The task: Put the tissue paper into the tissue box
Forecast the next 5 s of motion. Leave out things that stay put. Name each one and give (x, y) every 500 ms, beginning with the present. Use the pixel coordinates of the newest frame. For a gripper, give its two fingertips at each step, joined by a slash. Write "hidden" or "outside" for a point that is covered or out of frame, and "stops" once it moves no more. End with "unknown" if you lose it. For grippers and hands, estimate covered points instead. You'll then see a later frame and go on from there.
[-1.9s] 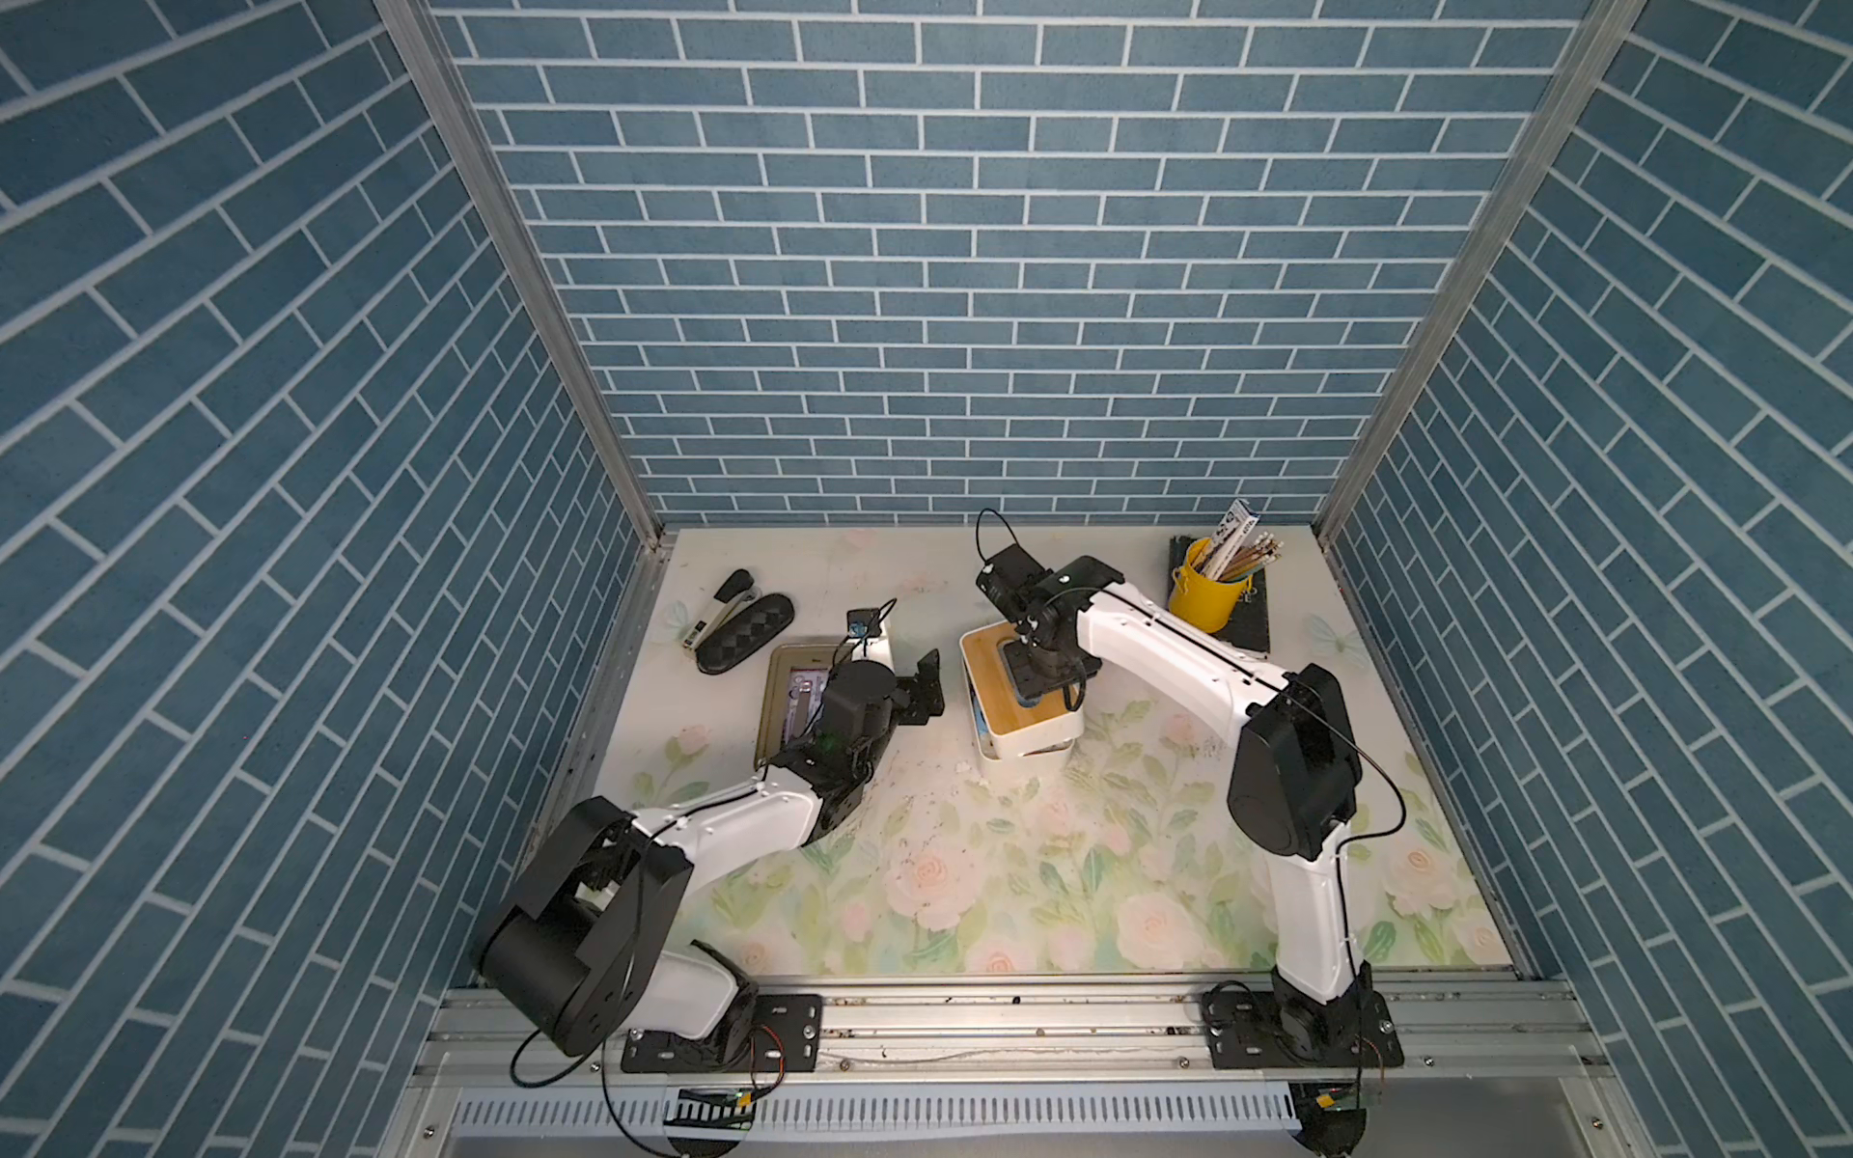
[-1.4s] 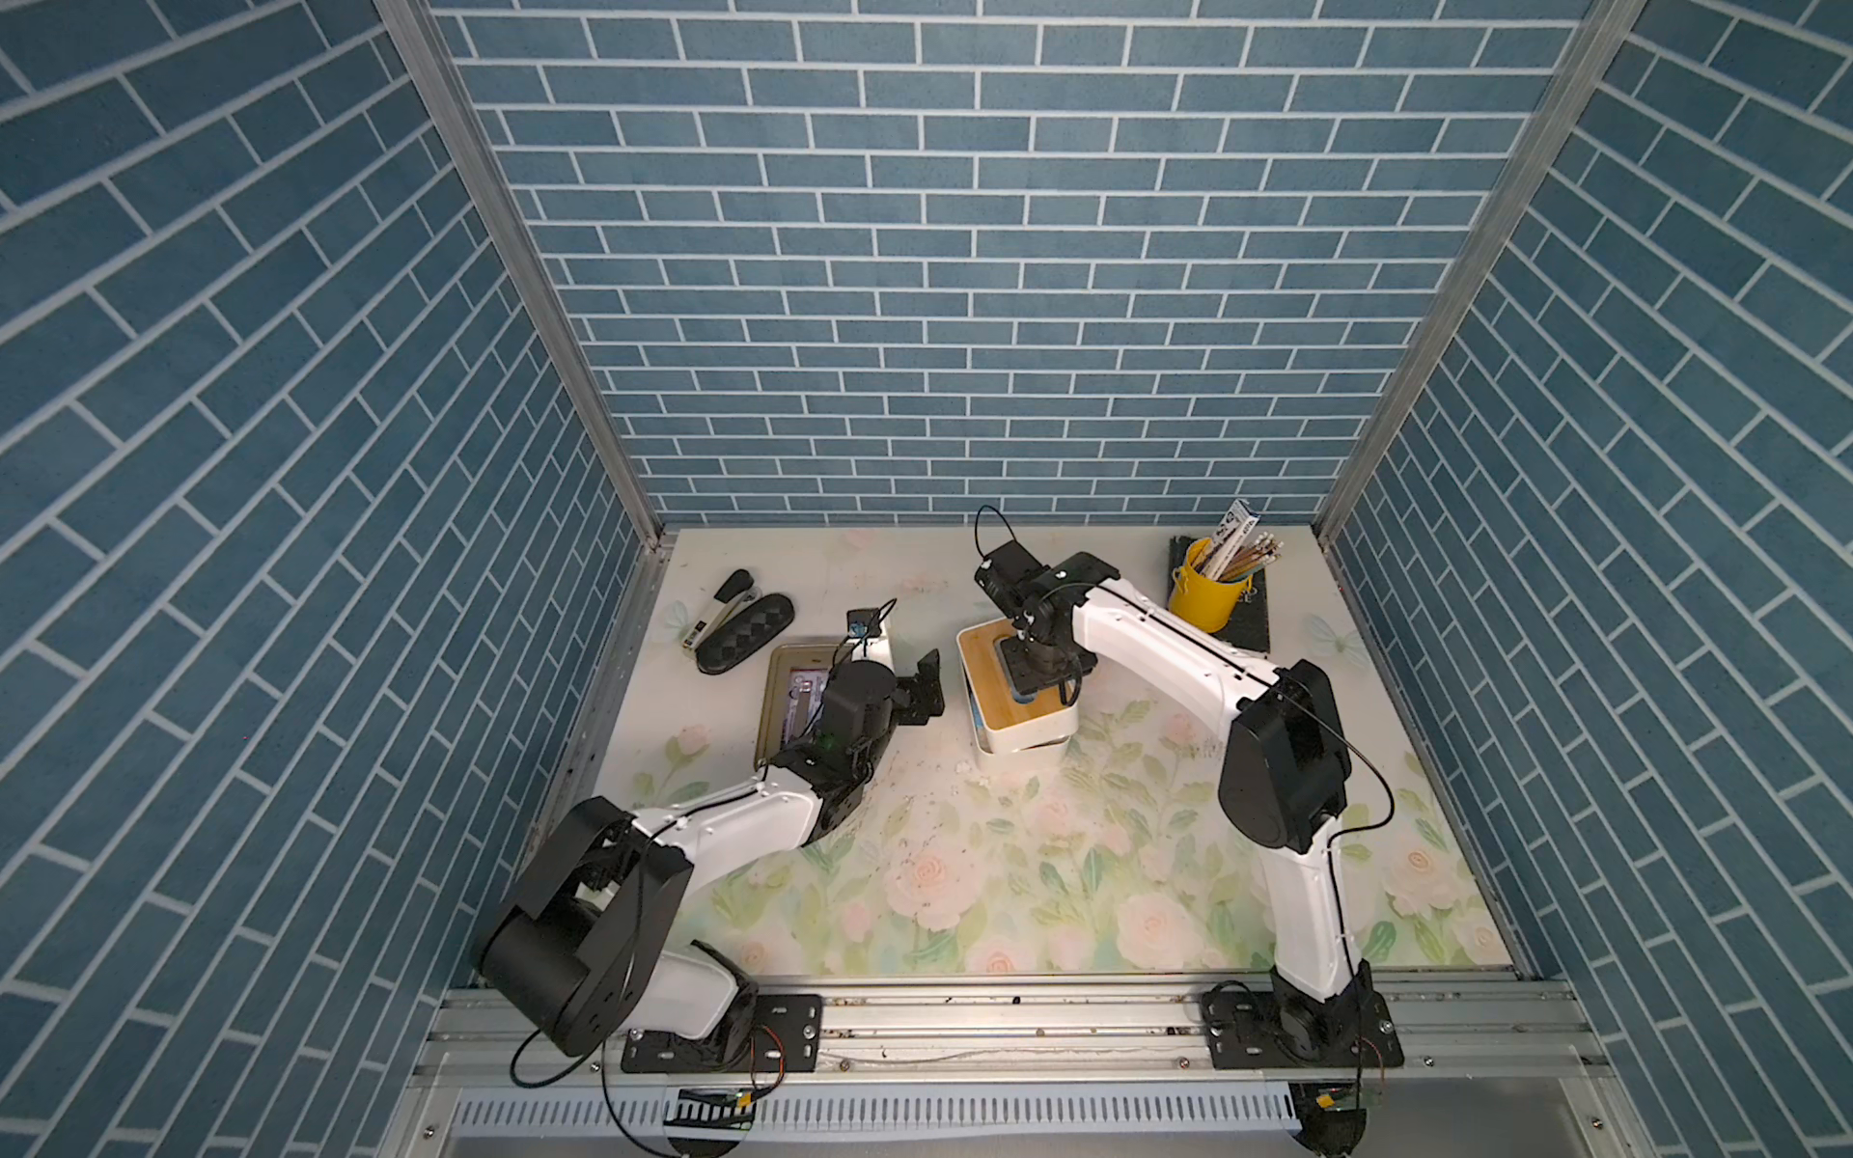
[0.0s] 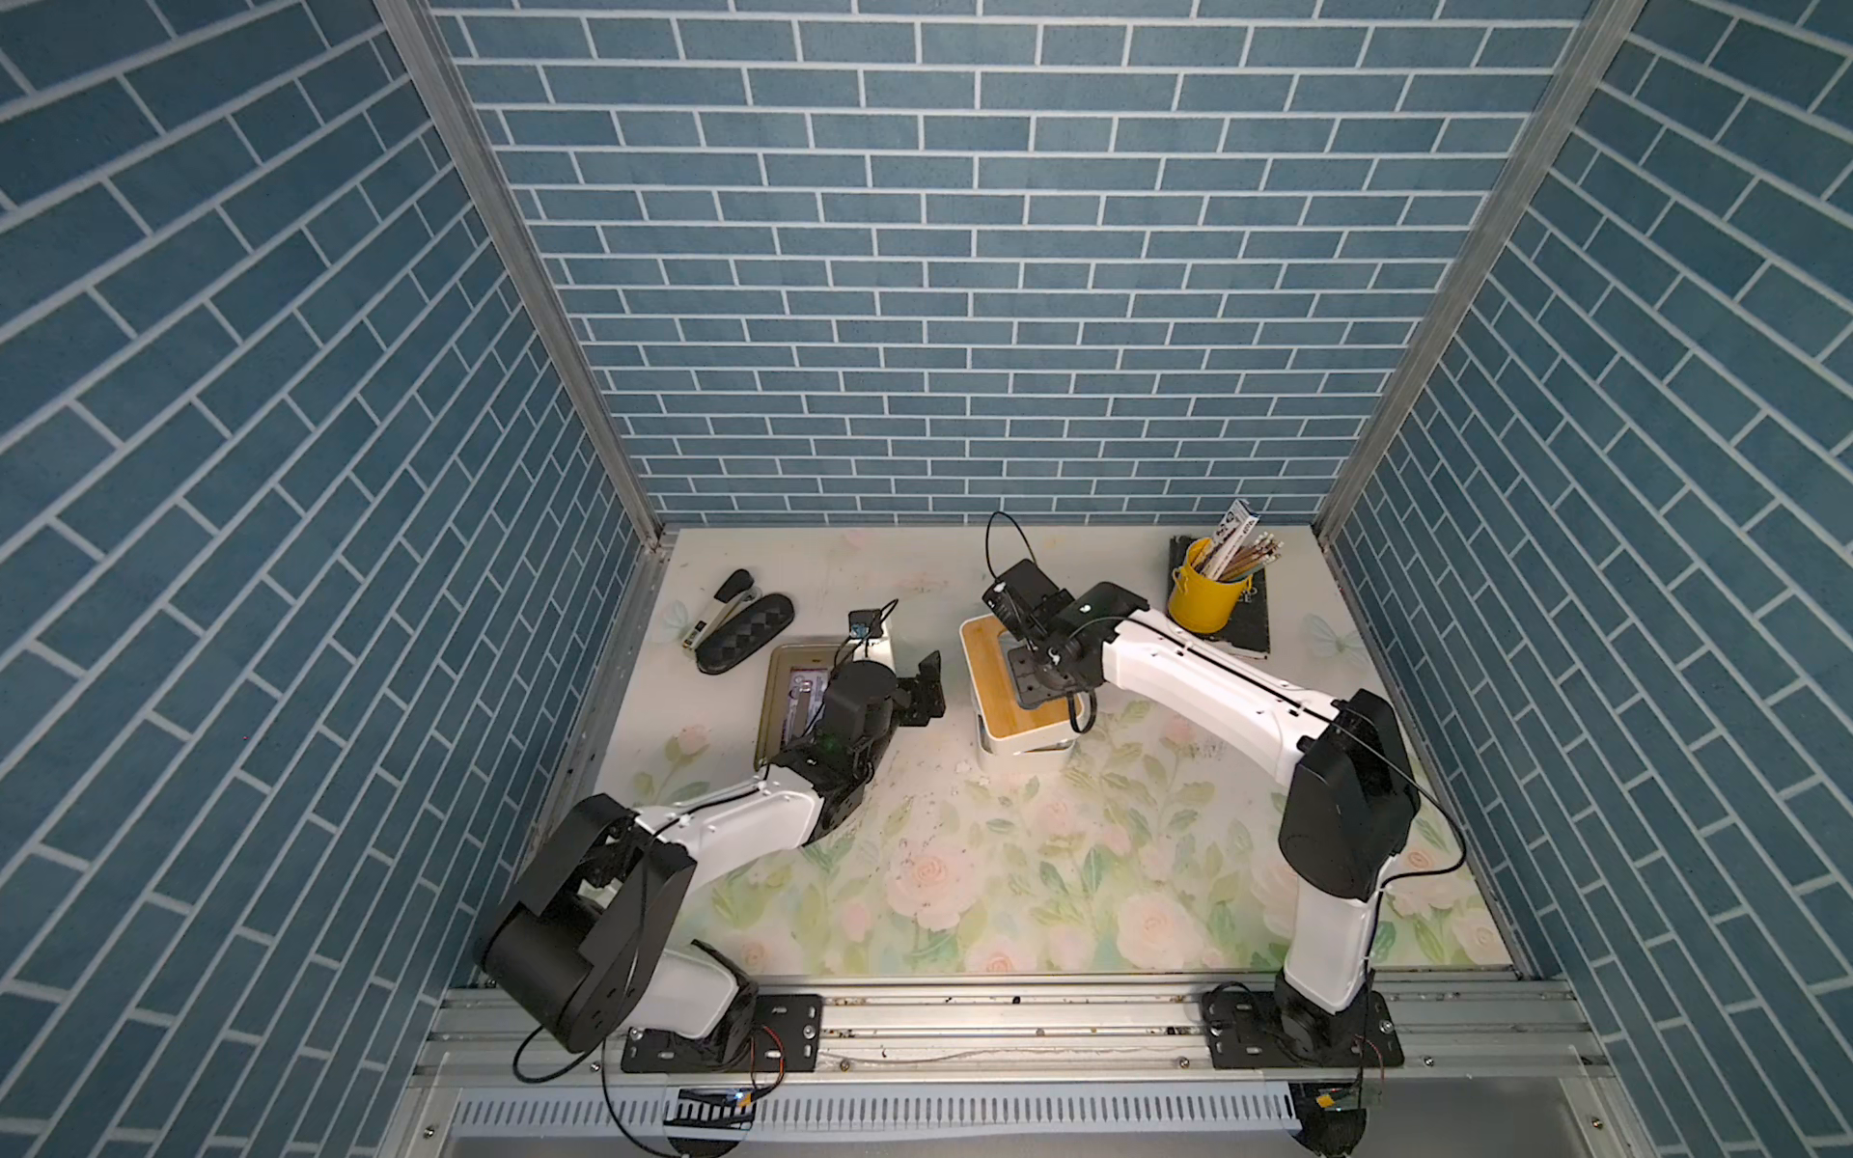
robot's left gripper: (880, 657)/(938, 656) (879, 659)/(938, 658) (879, 659)/(937, 659) (878, 660)/(937, 660) (878, 659)/(937, 660) (878, 659)/(937, 660) (878, 659)/(937, 660) (880, 662)/(938, 663) (897, 646)/(955, 647) (908, 631)/(965, 634) (908, 631)/(965, 635)
robot's right gripper: (1031, 680)/(1063, 672) (987, 681)/(1020, 672) (1019, 680)/(1051, 670) (1035, 672)/(1068, 663) (1045, 683)/(1077, 675) (1038, 681)/(1070, 674) (1038, 687)/(1070, 680) stops

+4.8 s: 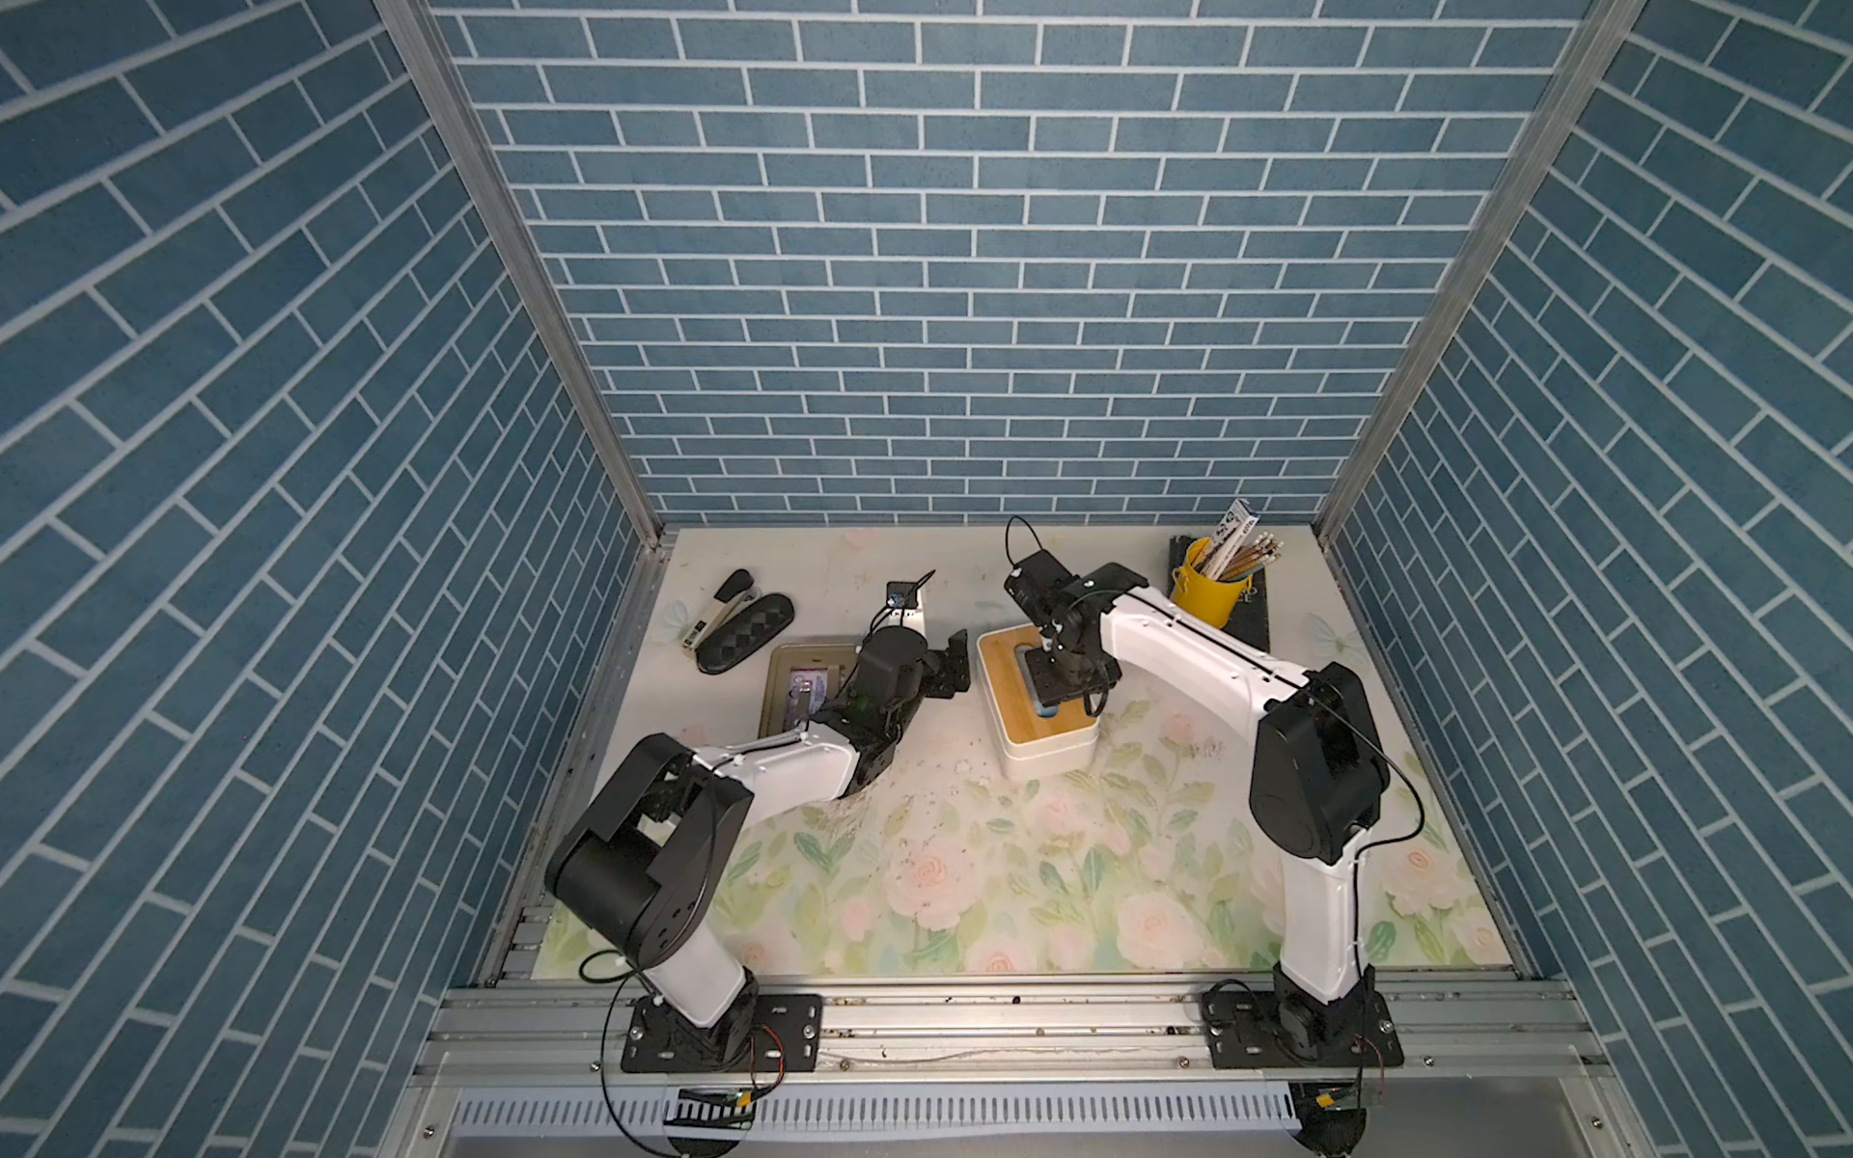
white tissue box cover with wooden top: (1037, 701) (1039, 703) (1042, 701) (1042, 701) (1040, 704) (1042, 706) (1042, 706) (1034, 709) (1015, 722) (1014, 745) (1013, 742)
blue and white tissue pack: (1037, 701) (1039, 703) (1039, 703) (1039, 703) (1039, 703) (1039, 703) (1041, 705) (1042, 706) hidden (1013, 744) (1013, 739)
robot's left gripper: (908, 631)/(965, 634) (907, 634)/(964, 637) (906, 635)/(963, 639) (906, 635)/(963, 639) (906, 635)/(964, 639) (908, 638)/(965, 642) (925, 642)/(980, 648) (941, 635)/(995, 641) (942, 642)/(996, 648) (944, 646)/(997, 653) (927, 648)/(980, 650)
robot's right gripper: (1047, 695)/(1079, 687) (1052, 698)/(1084, 690) (1054, 699)/(1086, 691) (1052, 699)/(1084, 689) (1051, 704)/(1082, 695) (1052, 709)/(1082, 699) (1051, 712)/(1082, 703) (1030, 718)/(1060, 709) (1020, 710)/(1050, 701) (1020, 741)/(1064, 726) (1028, 695)/(1065, 688)

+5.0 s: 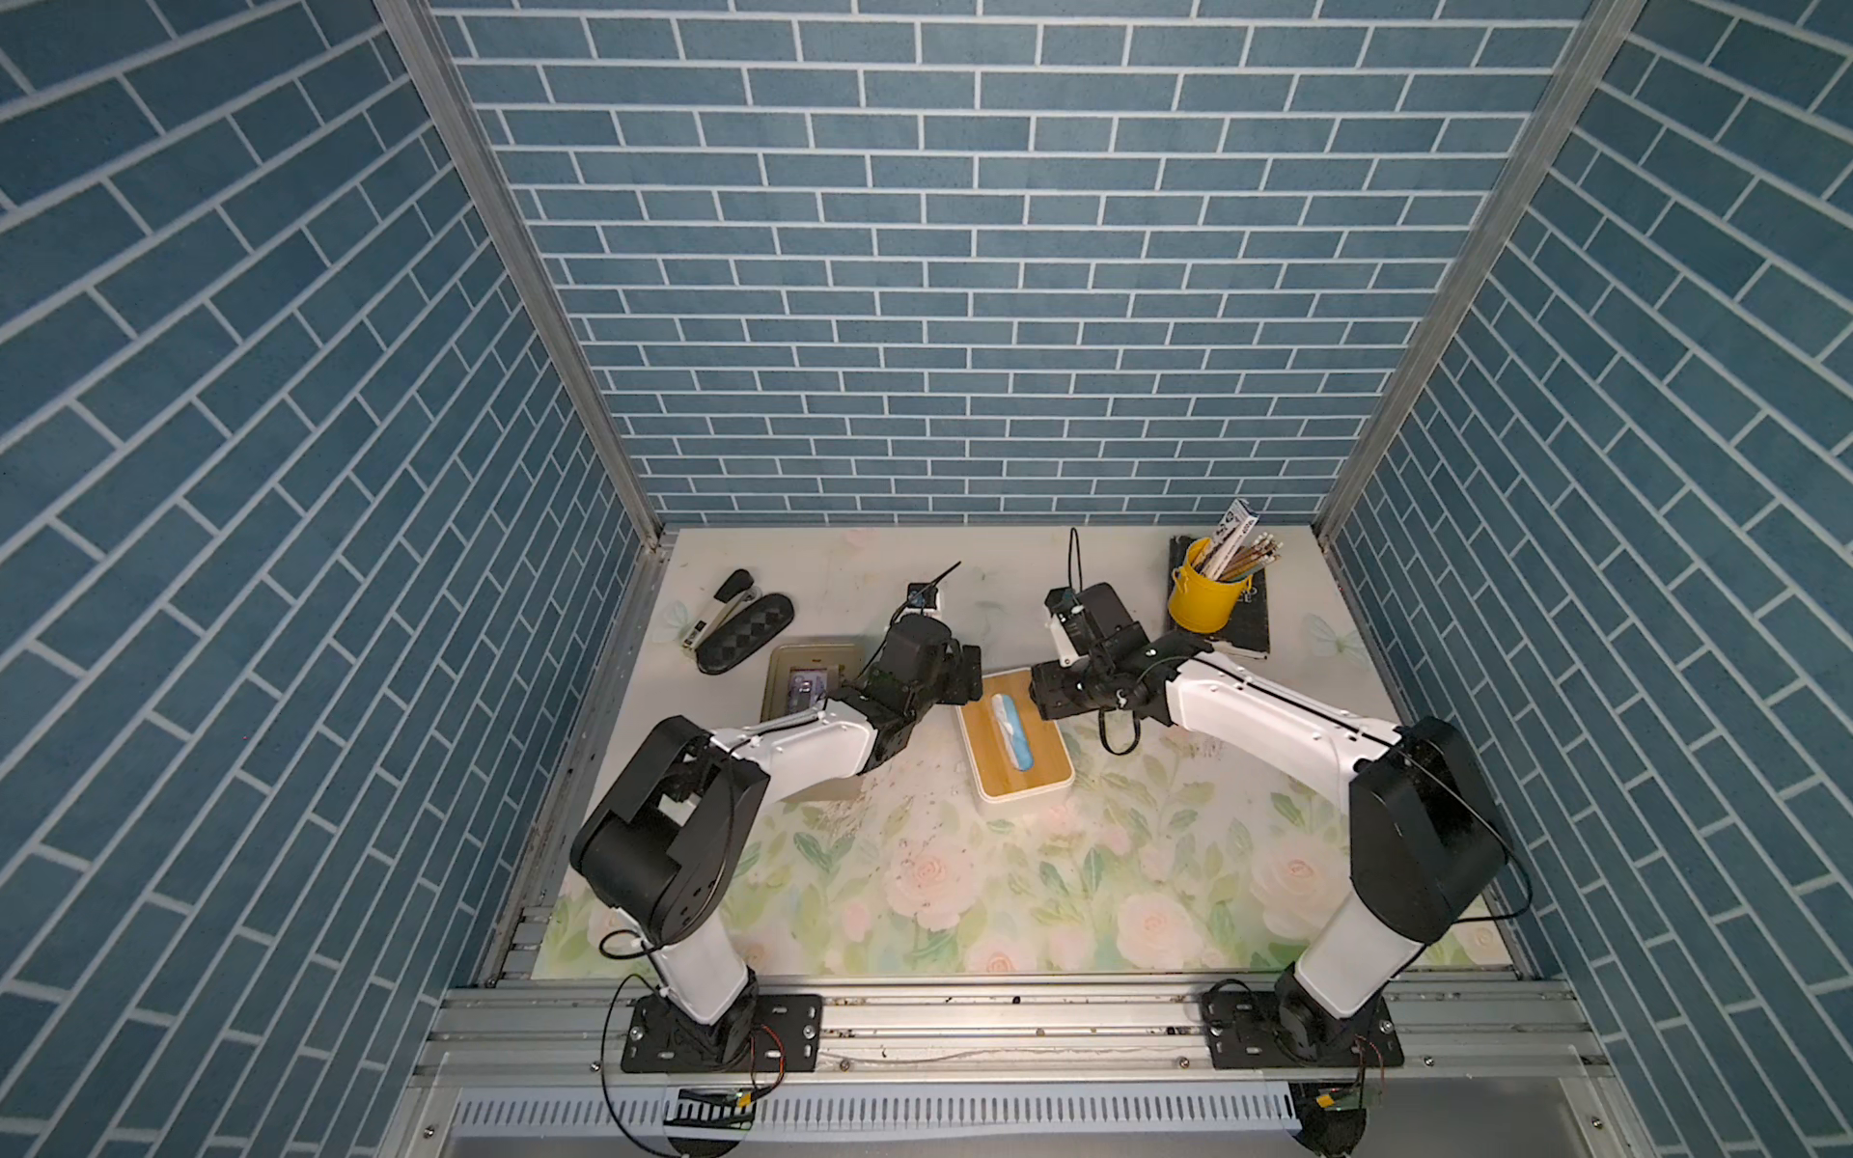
robot's left gripper: (926, 652)/(979, 654) (934, 679)/(972, 679) (964, 666)/(1001, 668) (938, 665)/(984, 667) (944, 679)/(969, 679) (962, 671)/(984, 671) (992, 642)/(1015, 644) (954, 644)/(985, 646) (939, 689)/(969, 690) stops
robot's right gripper: (1029, 693)/(1063, 687) (1026, 693)/(1042, 690) (1031, 690)/(1045, 687) (1030, 687)/(1067, 679) (1039, 694)/(1060, 690) (1036, 708)/(1052, 705) (1054, 692)/(1069, 689) (1034, 685)/(1059, 679) (1004, 712)/(1025, 706) (1009, 732)/(1029, 725) (1009, 724)/(1018, 721)

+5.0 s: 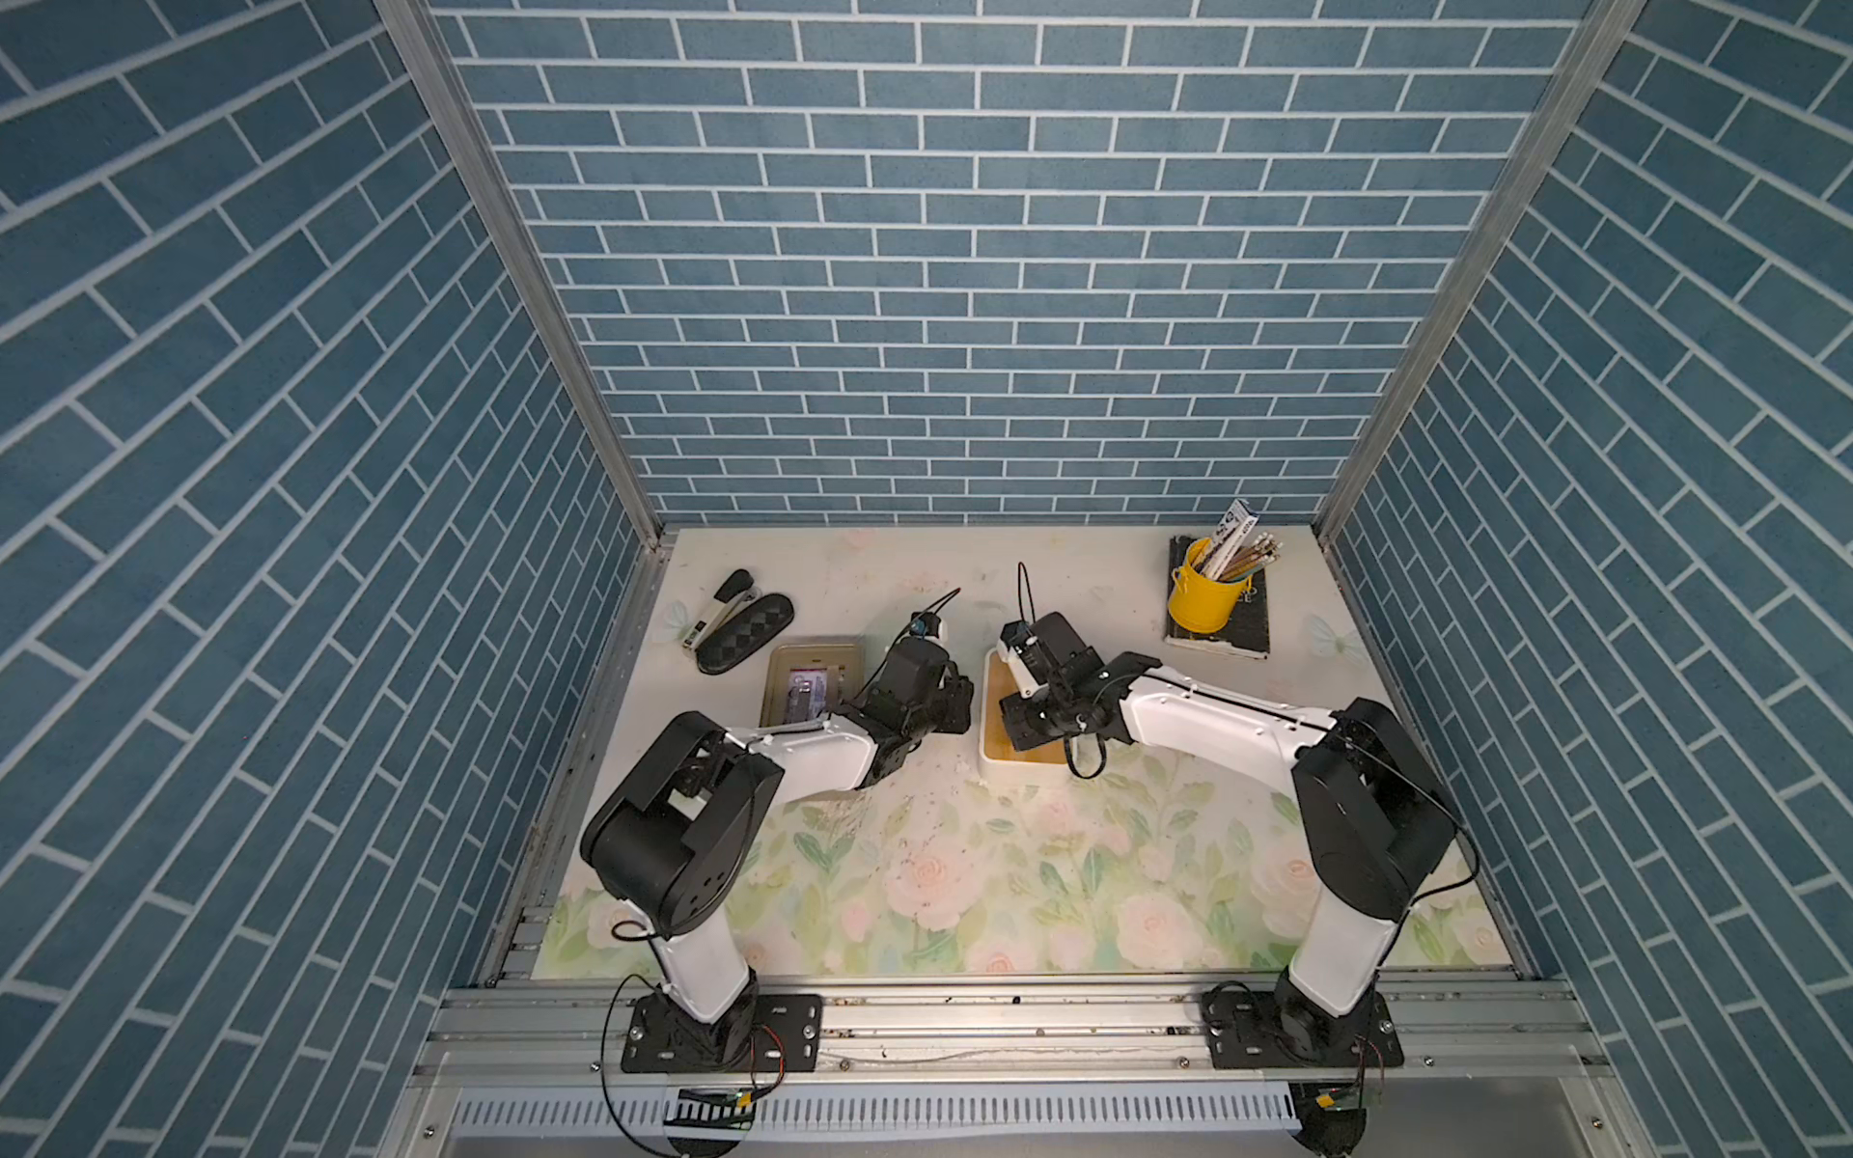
robot's right gripper: (1009, 724)/(1018, 721) (1033, 726)/(1033, 726) (1036, 711)/(1036, 711) (1041, 707)/(1055, 703) (1012, 662)/(1042, 653) (1024, 709)/(1051, 700) (1034, 714)/(1036, 713) (1057, 719)/(1060, 718) (1043, 691)/(1080, 683) (1024, 694)/(1057, 682) (1033, 698)/(1046, 692)

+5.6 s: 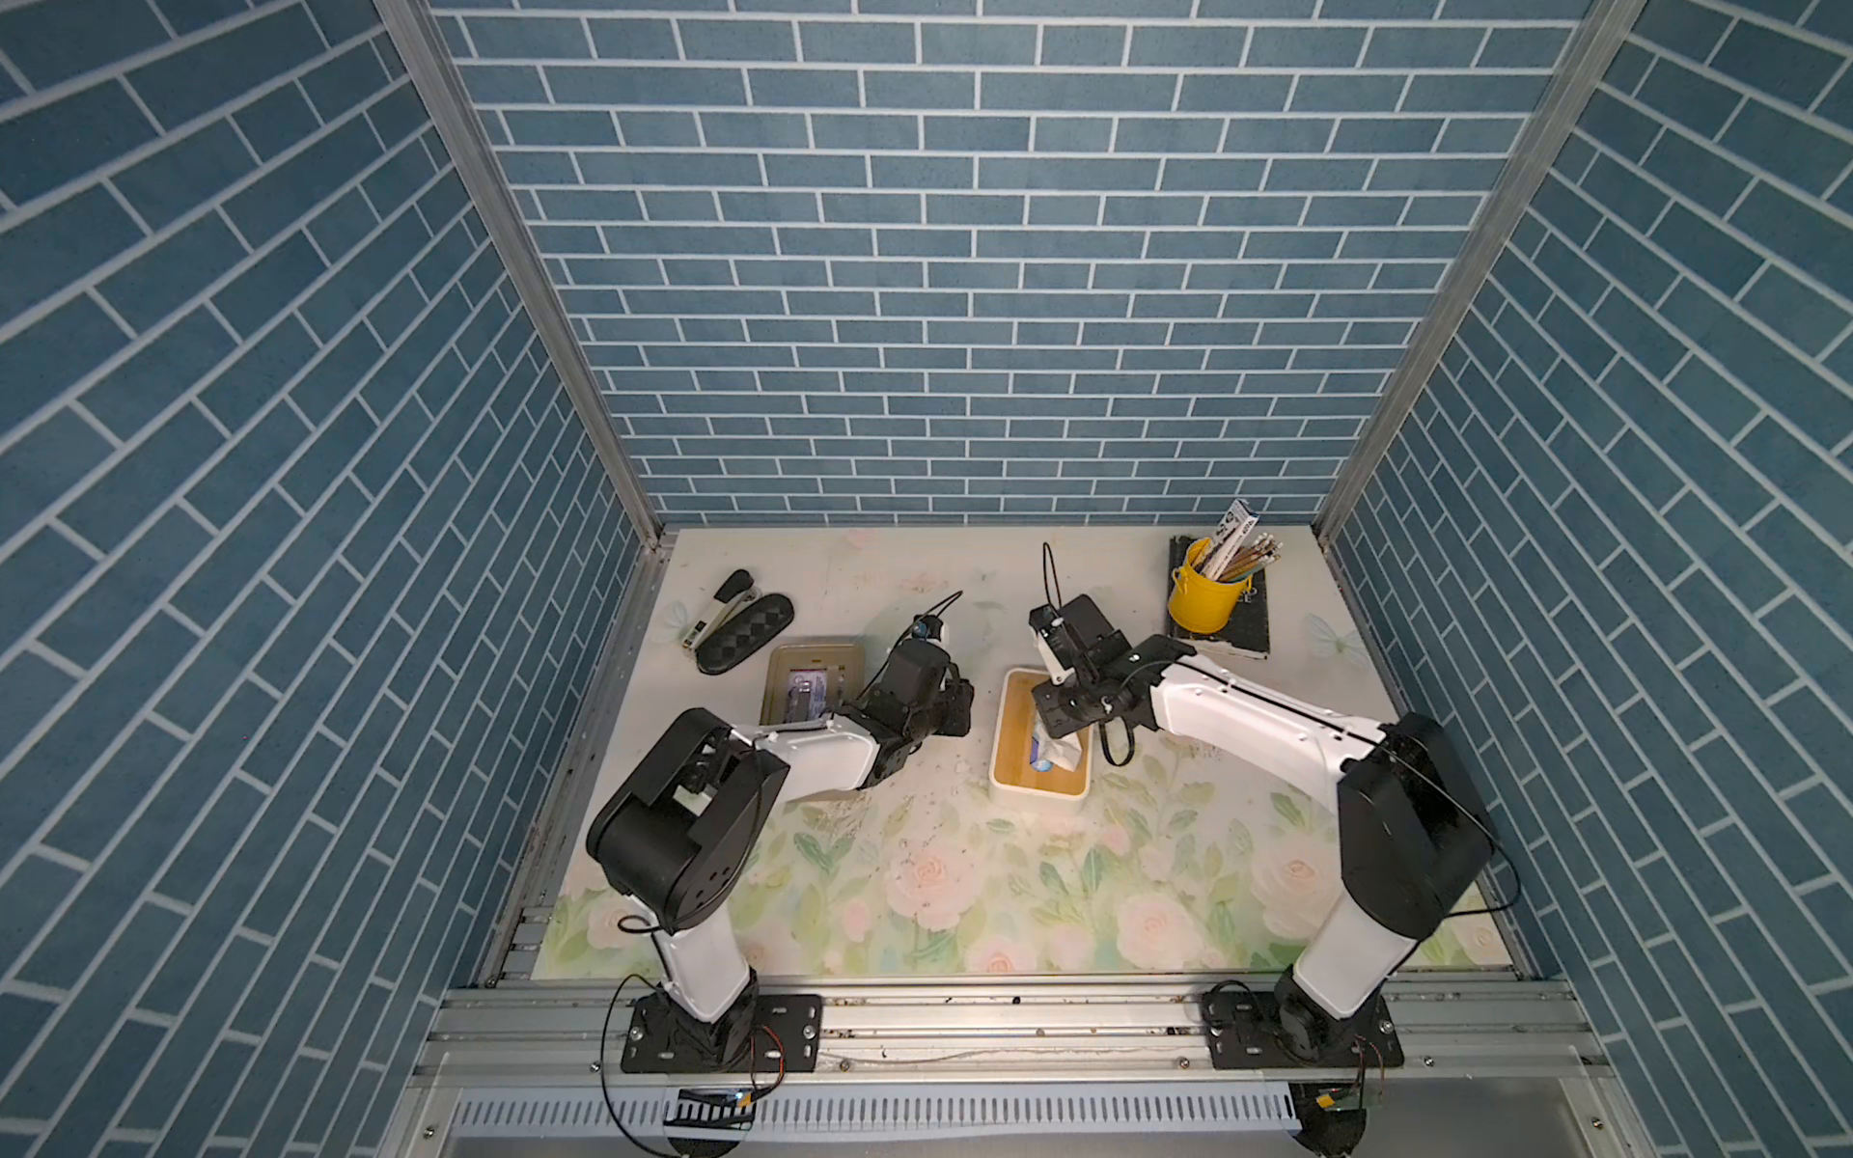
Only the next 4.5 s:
white tissue box cover with wooden top: (1042, 738) (1042, 741) (1042, 741) (1043, 740) (1045, 739) (1046, 721) (1048, 692) stops
blue and white tissue pack: (1045, 735) (1043, 734) (1044, 731) (1046, 730) (1048, 730) (1049, 712) (1051, 683) stops
robot's left gripper: (943, 689)/(972, 691) (943, 689)/(972, 691) (948, 697)/(976, 699) (972, 702)/(1001, 705) (972, 702)/(1000, 706) (979, 701)/(1007, 705) (955, 636)/(988, 639) (764, 663)/(801, 655) (751, 709)/(780, 698) (763, 705)/(789, 695)
robot's right gripper: (1053, 704)/(1054, 703) (1055, 702)/(1075, 698) (1068, 684)/(1118, 677) (1067, 791)/(1114, 784) (1055, 827)/(1102, 817) (1058, 773)/(1105, 765) (1030, 730)/(1077, 720) (917, 703)/(955, 689) (848, 675)/(881, 662) (847, 695)/(870, 686)

